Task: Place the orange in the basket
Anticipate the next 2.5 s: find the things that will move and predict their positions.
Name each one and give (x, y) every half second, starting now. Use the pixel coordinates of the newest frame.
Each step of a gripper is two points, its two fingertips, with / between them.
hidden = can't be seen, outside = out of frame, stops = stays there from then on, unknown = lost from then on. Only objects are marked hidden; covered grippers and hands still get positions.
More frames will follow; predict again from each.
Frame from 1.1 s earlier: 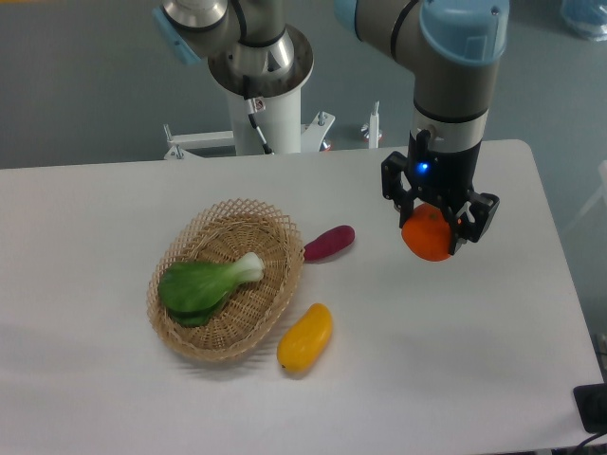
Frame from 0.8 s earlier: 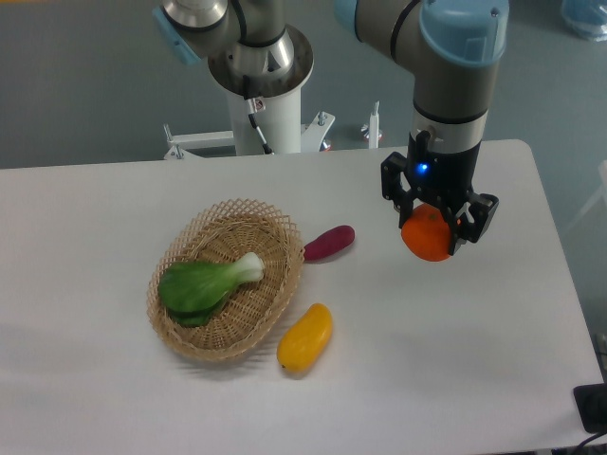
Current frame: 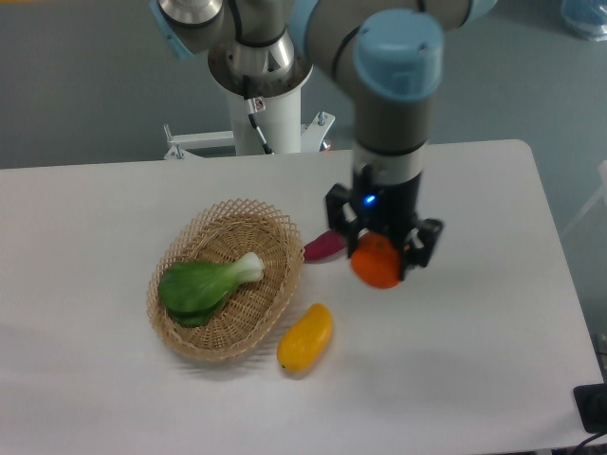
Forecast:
orange: (377, 261) (287, 283) (233, 311) (210, 309) (211, 318) (224, 326)
gripper: (405, 268)/(365, 251) (306, 295)/(271, 279) (257, 323)/(223, 311) (229, 321)/(198, 307) (231, 329)/(200, 315) (238, 332)/(191, 312)

